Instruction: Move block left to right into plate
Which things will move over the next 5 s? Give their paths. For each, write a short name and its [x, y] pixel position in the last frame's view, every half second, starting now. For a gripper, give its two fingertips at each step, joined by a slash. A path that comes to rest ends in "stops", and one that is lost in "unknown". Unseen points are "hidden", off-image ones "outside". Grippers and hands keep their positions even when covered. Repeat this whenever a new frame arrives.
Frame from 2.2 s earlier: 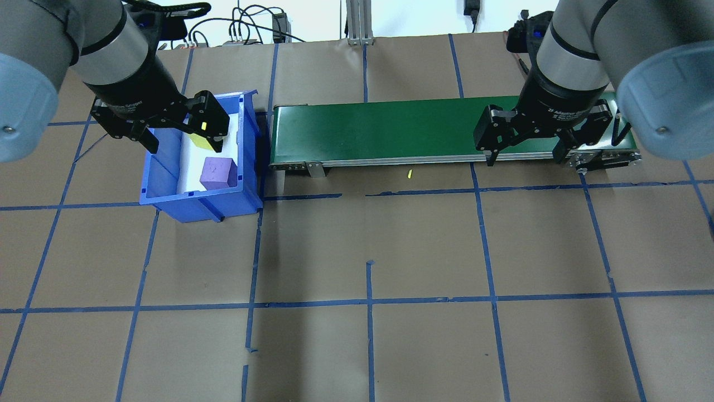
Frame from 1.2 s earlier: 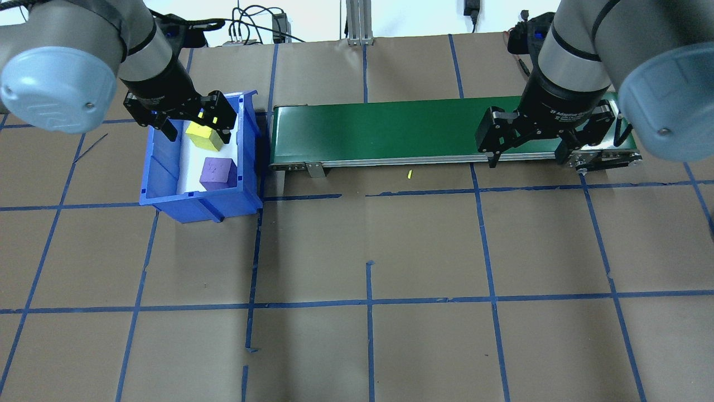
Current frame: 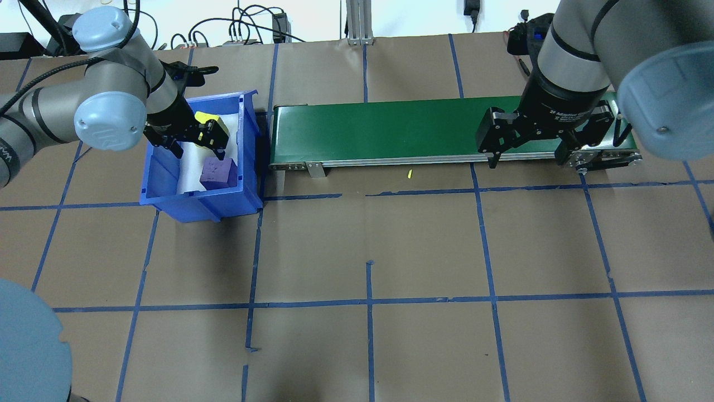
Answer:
purple cube: [219, 173] [219, 173] [219, 173] [219, 173] [219, 173] [219, 173] [217, 171] [211, 164] [211, 133] [243, 109] [274, 115]
robot's left gripper: [183, 154]/[221, 156] [190, 168]/[226, 168] [192, 164]/[228, 162] [190, 163]/[226, 161] [193, 167]/[228, 165] [196, 166]/[231, 163] [214, 178]/[225, 177] [209, 167]/[218, 167] [186, 127]/[197, 127] [241, 108]/[253, 109] [277, 111]/[305, 112]

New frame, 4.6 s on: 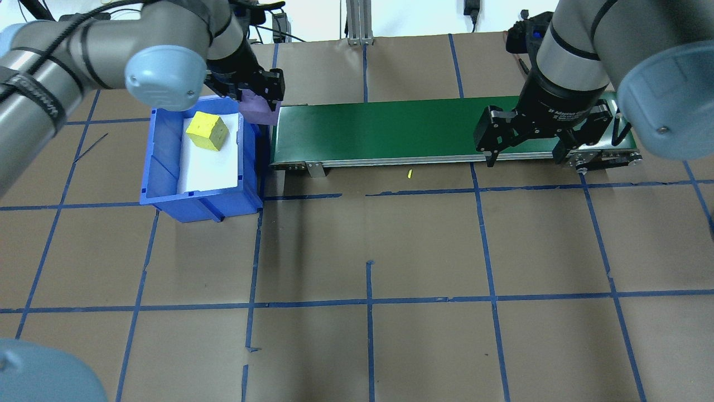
purple cube: [258, 107] [279, 117] [299, 124] [316, 120] [329, 118] [344, 118] [357, 118] [372, 117] [387, 117] [403, 116] [418, 116]
yellow cube: [207, 132] [207, 132] [207, 132] [207, 132] [207, 132] [207, 132] [207, 132] [203, 122] [206, 111] [231, 112] [270, 118]
robot's left gripper: [257, 107]/[270, 108] [277, 112]/[310, 113] [275, 119]/[314, 121] [242, 100]/[285, 103] [188, 99]/[226, 106] [185, 116]/[216, 126] [199, 128]/[217, 134] [199, 123]/[213, 128] [185, 103]/[202, 107] [223, 109]/[242, 112] [262, 116]/[283, 116]
robot's right gripper: [491, 162]/[553, 159] [489, 162]/[551, 159] [496, 156]/[556, 150] [495, 153]/[554, 148] [463, 122]/[514, 123] [441, 94]/[486, 101] [428, 93]/[468, 103] [423, 93]/[462, 103] [423, 95]/[462, 105] [422, 96]/[462, 106] [422, 104]/[460, 113]

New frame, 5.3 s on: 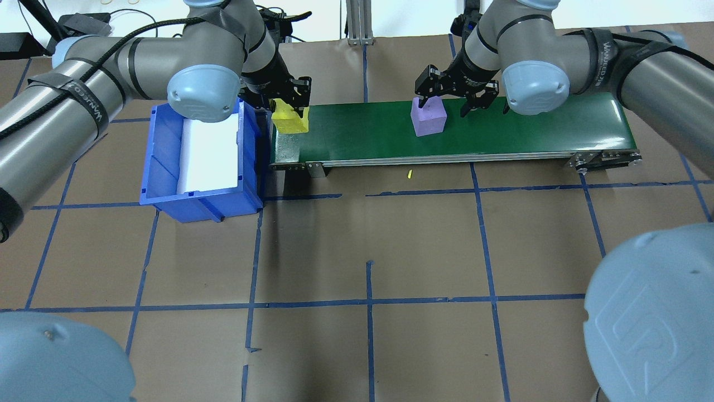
purple cube: [428, 116] [443, 115] [495, 105] [564, 101] [706, 157] hidden hidden hidden hidden hidden hidden
yellow cube: [290, 115] [296, 124] [308, 126] [321, 126] [334, 125] [350, 125] [363, 125] [378, 124] [392, 124] [408, 123] [422, 122]
robot's left gripper: [281, 116]/[301, 115] [280, 123]/[313, 121] [277, 122]/[316, 120] [250, 108]/[297, 107] [197, 119]/[255, 121] [145, 127]/[208, 126] [115, 137]/[177, 137] [120, 140]/[181, 140] stops
robot's right gripper: [421, 104]/[460, 114] [424, 110]/[455, 115] [456, 121]/[471, 117] [563, 100]/[577, 93] outside outside outside outside [647, 131]/[690, 118] [544, 107]/[584, 106] [486, 85]/[524, 92]

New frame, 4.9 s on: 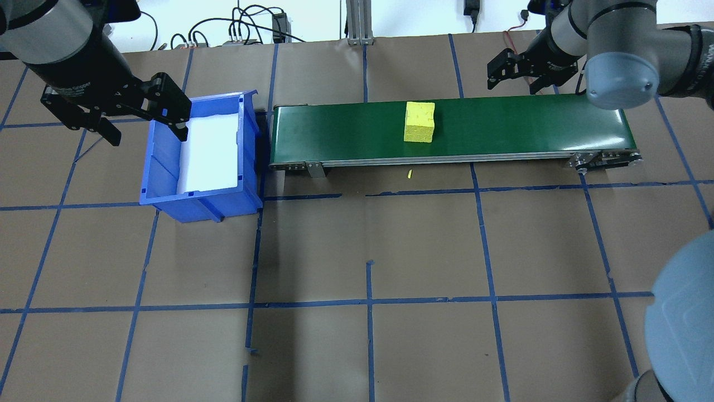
yellow cube: [419, 122] [434, 122] [448, 121] [464, 121] [469, 121] [527, 120] [618, 125] hidden hidden hidden hidden
robot's right gripper: [491, 85]/[531, 91] [470, 89]/[506, 100] [462, 96]/[497, 107] [450, 105]/[484, 117] [453, 122]/[465, 125] [500, 115]/[513, 113] [647, 147]/[662, 140] outside outside outside outside

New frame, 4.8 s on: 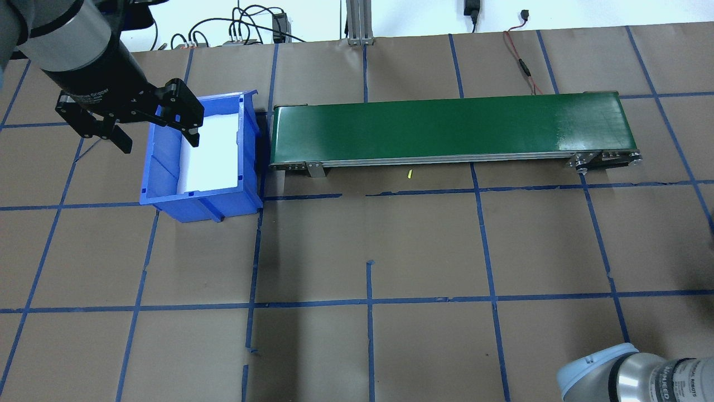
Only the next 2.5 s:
robot's right gripper: outside outside [693, 154]/outside [582, 117]/[641, 118] [483, 130]/[543, 134] [472, 132]/[532, 135]

